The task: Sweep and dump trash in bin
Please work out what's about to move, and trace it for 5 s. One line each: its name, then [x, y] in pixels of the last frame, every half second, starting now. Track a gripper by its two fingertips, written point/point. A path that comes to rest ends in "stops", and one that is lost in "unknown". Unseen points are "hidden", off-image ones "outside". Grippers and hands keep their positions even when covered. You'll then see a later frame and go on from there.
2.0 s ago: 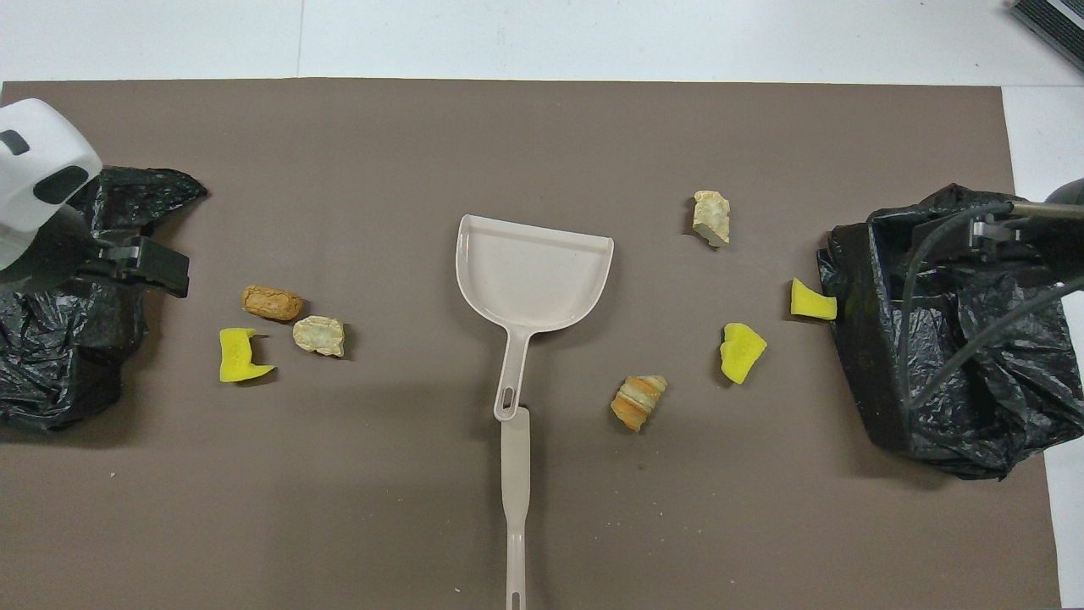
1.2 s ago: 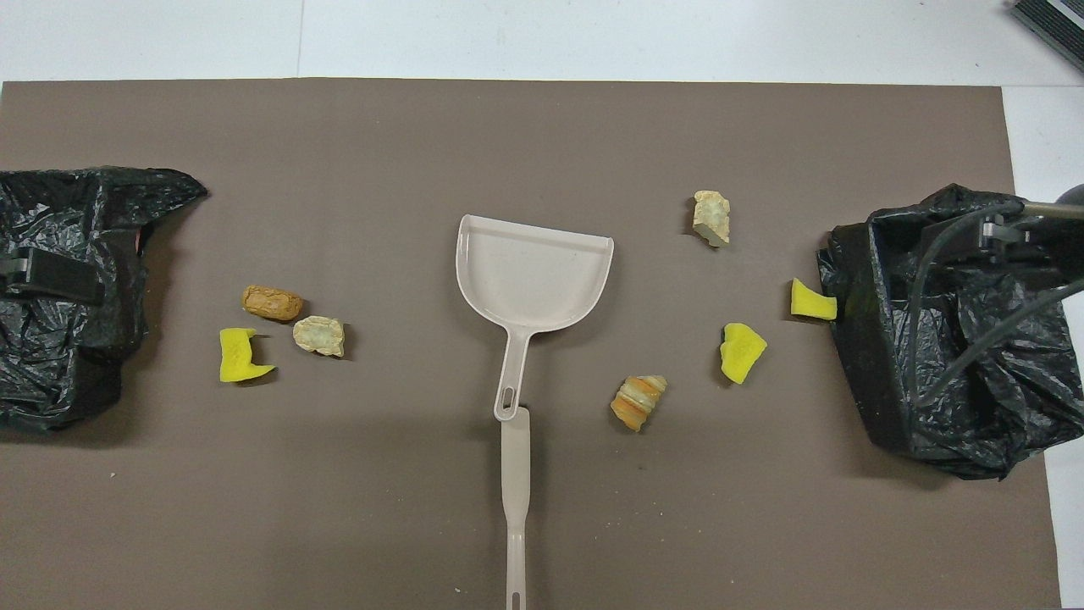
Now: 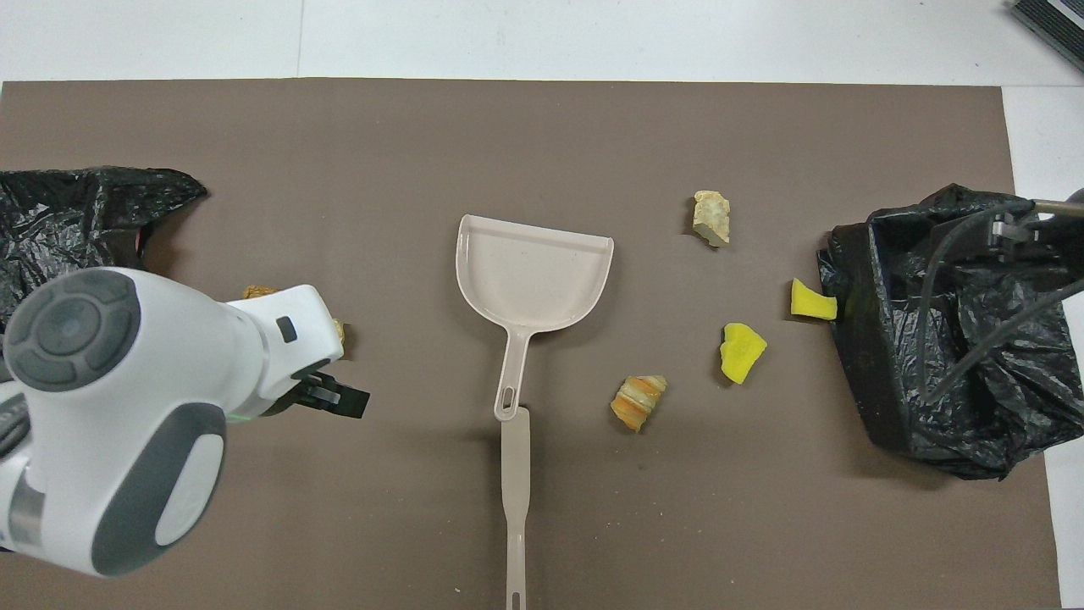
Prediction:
beige dustpan: [532, 291] [532, 291] [532, 291] [532, 291] [532, 291] [532, 291] [532, 291] [520, 289] [502, 262] [503, 240] [512, 269]
beige hand brush: [515, 508] [515, 508] [515, 508] [515, 508] [506, 504] [470, 478] [403, 436] [348, 416] [308, 408] [230, 390] [177, 374]
robot's left gripper: [344, 392]/[272, 368] [476, 484]/[410, 459] [543, 577]/[479, 558] [543, 571]/[486, 559] [519, 554]/[501, 553] [480, 528]/[461, 529] [406, 470]/[388, 471] [339, 459]/[319, 456] [300, 465]/[282, 456] [220, 440]/[199, 436] [155, 428]/[134, 428]
robot's right gripper: [1038, 278]/[935, 262] [845, 256]/[757, 244] [636, 284]/[565, 272] [549, 320]/[485, 312] [546, 334]/[485, 328] [545, 334]/[484, 326] [540, 365]/[482, 353] [528, 371]/[505, 369] [531, 335]/[510, 340] [586, 290]/[571, 306] [609, 283]/[605, 304]

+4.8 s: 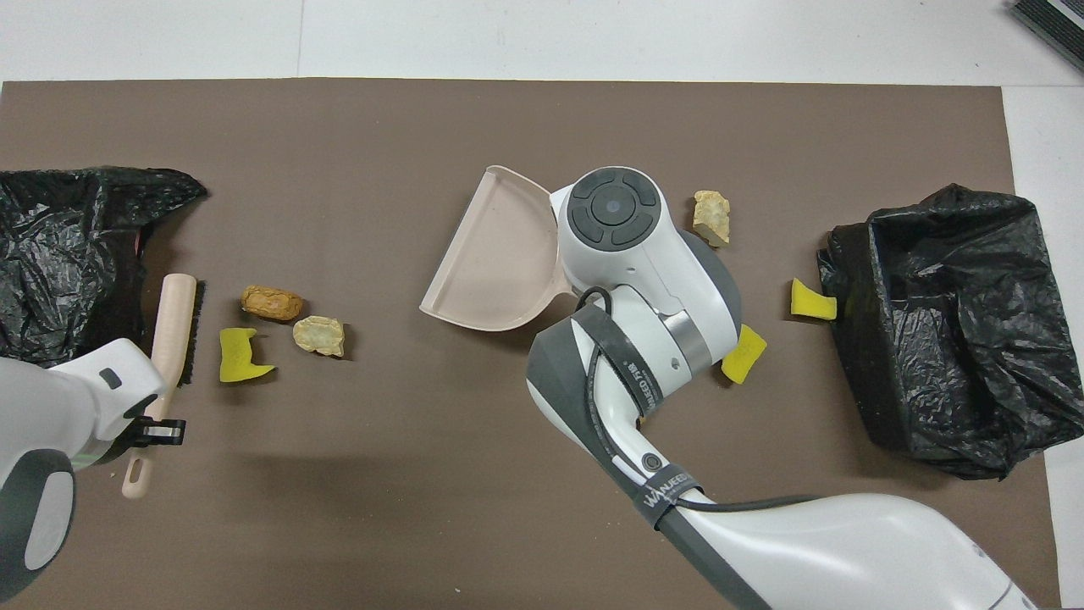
beige dustpan: [508, 256] [518, 290] [513, 303] [513, 315] [513, 315] [518, 288] [572, 254] [727, 241] [921, 281] [1016, 325] [1022, 341]
beige hand brush: [163, 380] [200, 366] [306, 369] [390, 391] [471, 390] [403, 361] [367, 353] [406, 400] [467, 471] [485, 495] [486, 496]
brown bread nugget: [273, 303] [273, 303] [352, 305] [444, 318] [517, 297] [519, 270] [577, 234] [735, 222] [930, 258] [1030, 296] [1009, 310]
pale bread piece with orange crust: [318, 336] [318, 336] [372, 351] [453, 357] [527, 331] [527, 309] [585, 281] [742, 273] [937, 309] [1042, 343] [1042, 348]
yellow and green sponge piece: [242, 356] [242, 356] [343, 354] [421, 373] [504, 353] [491, 329] [540, 302] [698, 296] [899, 335] [1005, 372] [1009, 386]
robot's left gripper: [159, 431]/[137, 431] [203, 412]/[183, 413] [311, 413]/[293, 414] [401, 435]/[383, 436] [484, 431]/[466, 431] [420, 403]/[402, 404] [367, 389]/[349, 391] [416, 441]/[398, 442] [480, 527]/[461, 528] [498, 540]/[469, 542] [466, 441]/[399, 451]
robot's right gripper: [606, 287]/[597, 307] [611, 278]/[610, 300] [595, 284]/[596, 305] [591, 295]/[592, 316] [590, 293]/[591, 314] [594, 271]/[594, 292] [637, 238]/[636, 260] [831, 218]/[832, 243] [1053, 253]/[1057, 278] outside outside

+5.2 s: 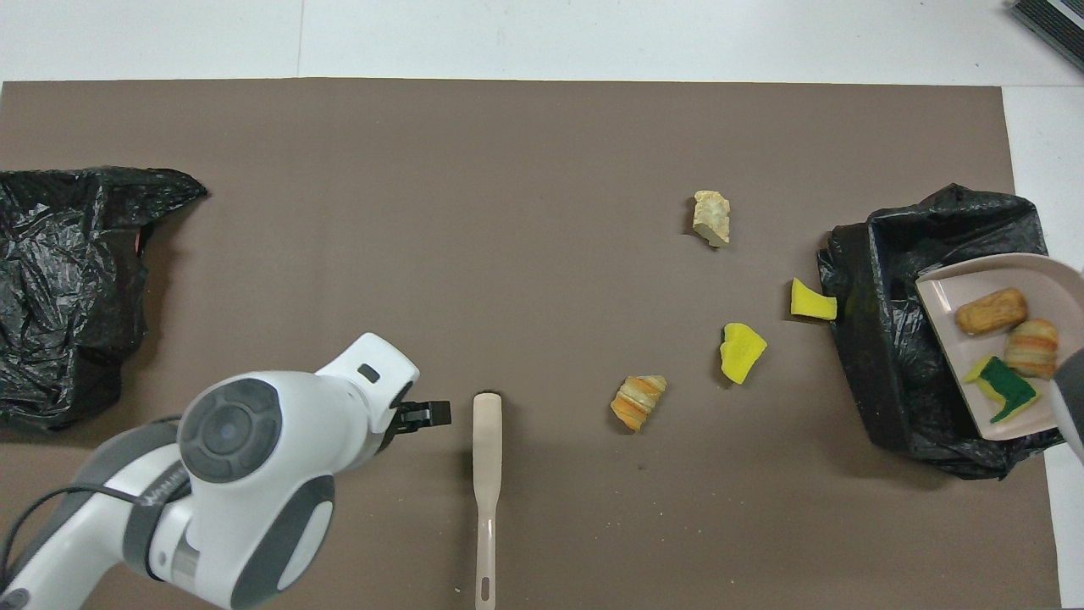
beige dustpan: [1016, 344] [1028, 353] [1037, 336] [943, 299] [770, 248] [637, 188] [546, 170] [504, 194] [479, 211] stops
brown bread nugget: [991, 312] [913, 317] [913, 317] hidden hidden [913, 317] stops
pale bread piece with orange crust: [1032, 347] [920, 368] [921, 368] hidden hidden [921, 368] stops
yellow and green sponge piece: [1001, 388] [950, 411] [959, 403] hidden [959, 403] stops
robot's left gripper: [431, 409]/[364, 418] [306, 333]/[235, 334] [181, 301]/[104, 300] [105, 312]/[14, 310] [92, 313]/outside stops
robot's right gripper: outside outside outside outside [880, 263]/[870, 288] [717, 257]/[698, 272] [590, 255]/[568, 263] [516, 271]/[495, 272] [484, 290]/[464, 290] [487, 288]/[464, 288] [496, 297]/[445, 297]

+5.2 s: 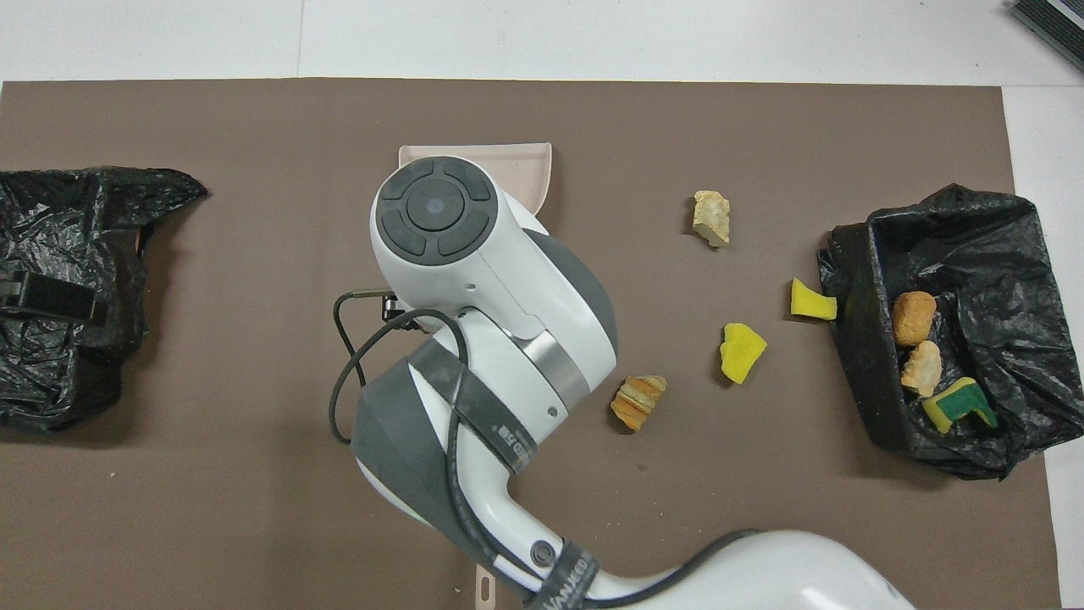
beige dustpan: [476, 210] [476, 210] [476, 210] [476, 210] [476, 210] [476, 210] [481, 208] [478, 203] [438, 189] [382, 180] [357, 190]
beige hand brush: [486, 496] hidden [486, 496] [486, 496] [486, 496] [486, 496] [486, 494] [509, 479] [602, 435] [704, 397] [774, 361]
robot's left gripper: [92, 313]/outside [93, 313]/outside [216, 298]/[124, 283] [377, 281]/[295, 272] [476, 273]/[406, 270] [496, 268]/[431, 266] [496, 282]/[439, 277] [473, 270]/[452, 269] [421, 265]/[400, 261] [343, 257]/[320, 249] [287, 265]/[266, 252]
robot's right gripper: [491, 322]/[432, 323] [532, 421]/[445, 426] [527, 503]/[447, 510] [532, 541]/[461, 548] [523, 554]/[462, 558] [509, 555]/[462, 557] [496, 562]/[478, 562] [498, 551]/[479, 549] [612, 504]/[592, 500] [708, 468]/[687, 466] [788, 427]/[767, 427]

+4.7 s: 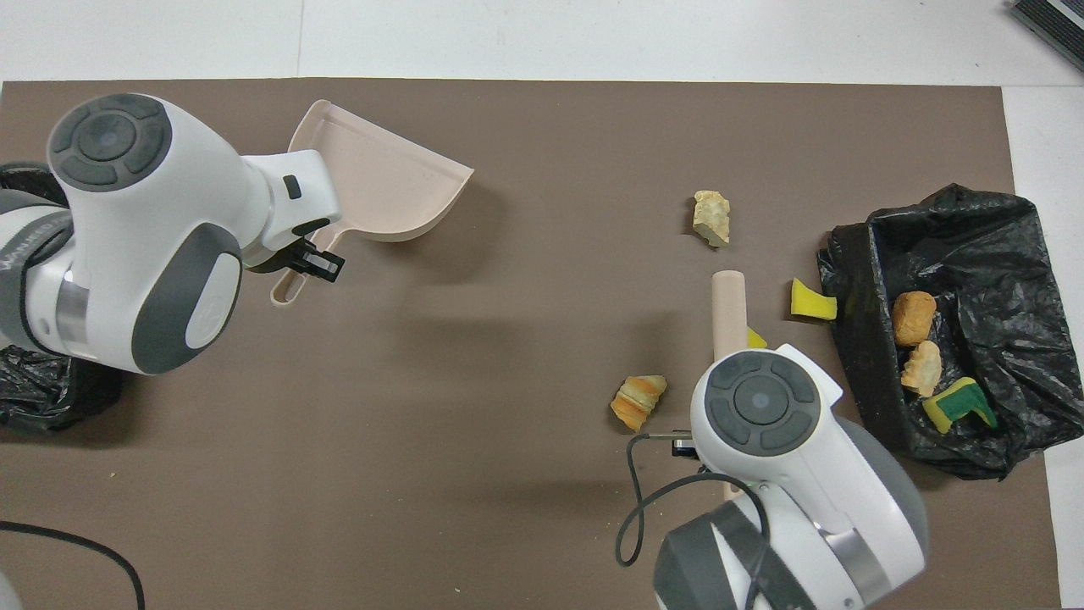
beige dustpan: [369, 185] [351, 193] [384, 233] [433, 309] [476, 351] [514, 388] [522, 390] [522, 390] [522, 388] [518, 385] [513, 376]
beige hand brush: [732, 386] [794, 349] [823, 332] [825, 339] [742, 351] [668, 363] [665, 363] [702, 364] [731, 373] [666, 402] [615, 389]
orange striped bread piece: [637, 402] [637, 402] [637, 402] [637, 402] [624, 411] [614, 420] [620, 420] [620, 420] [623, 420] [617, 420] [582, 419]
yellow sponge chunk: [740, 351] hidden [740, 351] [740, 351] [686, 363] [639, 375] [640, 378] [642, 380] [642, 380] [626, 380] [572, 368]
small yellow sponge wedge: [811, 302] [811, 302] [811, 302] hidden hidden [639, 326] [639, 320] [639, 320] [639, 320] [599, 332] [516, 341]
robot's left gripper: [319, 265]/[296, 255] [278, 265]/[259, 250] [283, 278]/[273, 257] [327, 337]/[323, 313] [385, 380]/[383, 356] [423, 404]/[422, 381] [427, 405]/[425, 383] [427, 405]/[425, 383] [426, 406]/[424, 384] [424, 404]/[421, 382] [419, 398]/[417, 376]
robot's right gripper: [742, 454]/[721, 453] [810, 412]/[789, 412] [841, 392]/[821, 393] [840, 395]/[820, 396] [717, 433]/[698, 435] [685, 423]/[666, 425] [696, 416]/[678, 422] [736, 420]/[718, 425] [763, 423]/[746, 429] [695, 455]/[678, 460] [629, 451]/[611, 455]

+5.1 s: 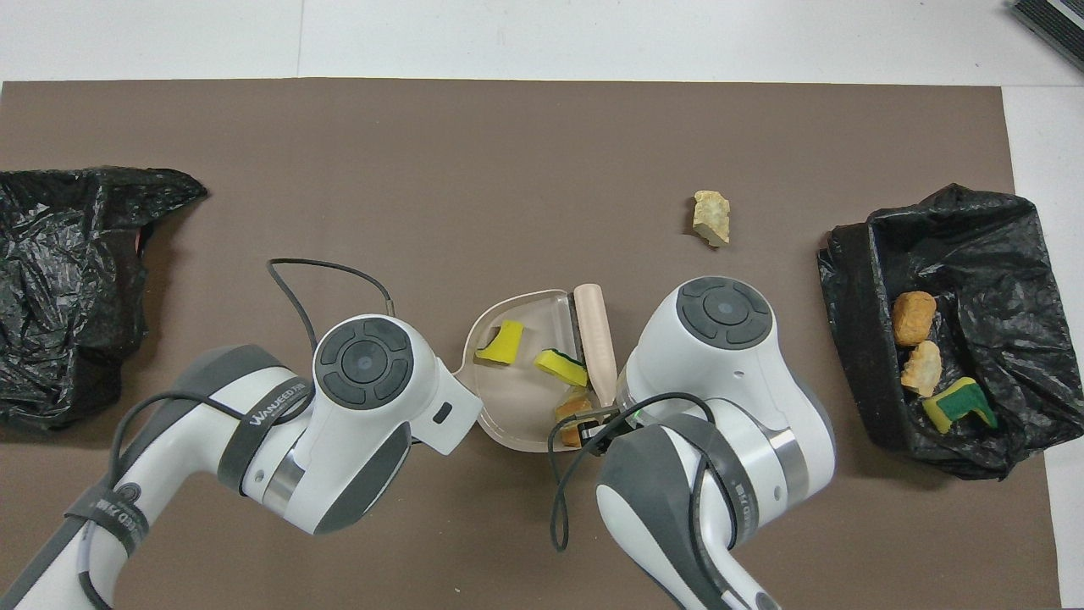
beige dustpan: [512, 374] [501, 359] [498, 354] [500, 347] [500, 342] [500, 342] [500, 342] [503, 344] [506, 340] [477, 294] [393, 246]
beige hand brush: [606, 386] [605, 371] [677, 304] [740, 223] [785, 182] [764, 218] [699, 313] [595, 383] [610, 359] [615, 370] [608, 384]
orange striped bread piece: [576, 419] [564, 398] [564, 395] [567, 386] [571, 380] [571, 380] [571, 380] [524, 389] [523, 381] [498, 338] [411, 292]
yellow sponge chunk: [562, 366] [572, 344] [578, 342] [581, 336] [581, 329] [581, 329] [581, 329] [492, 352] [492, 347] [466, 302] [380, 256]
small yellow sponge wedge: [501, 342] [488, 330] [484, 325] [484, 320] [484, 317] [484, 317] [484, 317] [484, 315] [484, 309] [456, 266] [374, 217]
cream bread chunk: [711, 217] [711, 217] [711, 217] [711, 217] [711, 217] [711, 217] [637, 283] [533, 341] [536, 328] [510, 282] [428, 237]
robot's left gripper: [418, 397]/[415, 375] [406, 387]/[402, 365] [403, 384]/[399, 362] [406, 382]/[401, 361] [409, 382]/[403, 361] [409, 383]/[403, 362] [409, 385]/[402, 364] [415, 389]/[408, 368] [415, 385]/[409, 364] [387, 337]/[380, 317] [293, 280]/[288, 259]
robot's right gripper: [630, 448]/[611, 451] [631, 434]/[612, 437] [698, 364]/[680, 368] [763, 279]/[744, 283] [811, 230]/[793, 236] [792, 259]/[776, 265] [733, 357]/[718, 363] [633, 431]/[618, 439] [643, 414]/[626, 422] [650, 431]/[632, 438] [633, 448]/[614, 453]

